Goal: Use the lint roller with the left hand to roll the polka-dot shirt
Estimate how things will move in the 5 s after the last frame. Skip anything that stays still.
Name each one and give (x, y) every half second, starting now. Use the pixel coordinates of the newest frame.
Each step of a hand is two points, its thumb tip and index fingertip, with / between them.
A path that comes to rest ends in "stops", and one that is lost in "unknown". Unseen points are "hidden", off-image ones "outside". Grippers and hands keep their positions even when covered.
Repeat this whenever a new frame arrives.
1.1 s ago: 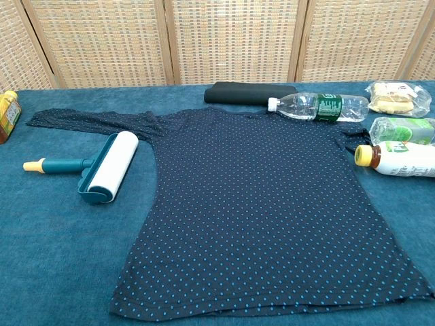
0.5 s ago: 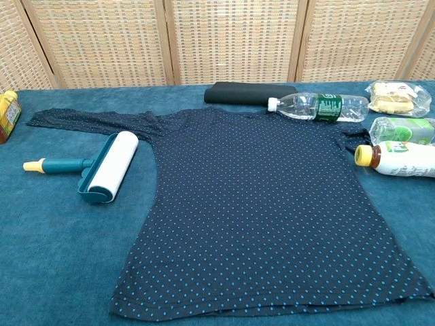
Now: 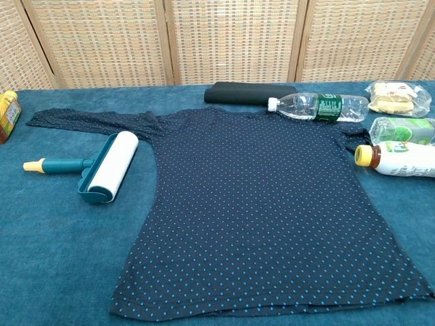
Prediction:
teal and white lint roller: (95, 166) (95, 166) (95, 166) (95, 166) (95, 166) (95, 166) (96, 166) (98, 162) (104, 145) (123, 146) (152, 164)
left robot hand: outside outside outside (30, 157)/(38, 141) (43, 164)/(52, 149) (54, 172)/(63, 156) (58, 176)/(64, 159) (59, 170)/(65, 156) (62, 150)/(68, 135) (80, 143)/(87, 129) (110, 156)/(117, 143)

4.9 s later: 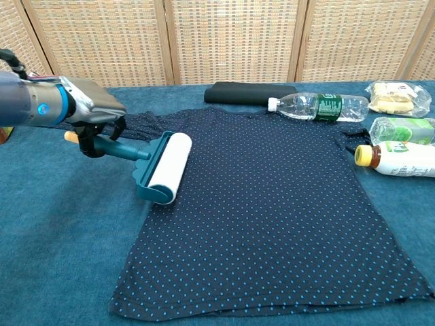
teal and white lint roller: (147, 162) (175, 174) (216, 187) (195, 185) (157, 177) (172, 177) (191, 177) (159, 167) (125, 151) (105, 147) (114, 152)
left robot hand: (104, 153)/(111, 141) (132, 164)/(140, 151) (171, 179)/(180, 163) (150, 177)/(160, 161) (112, 171)/(122, 156) (128, 172)/(138, 156) (148, 171)/(157, 155) (116, 161)/(125, 145) (80, 152)/(88, 136) (60, 155)/(67, 138) (65, 158)/(77, 133)

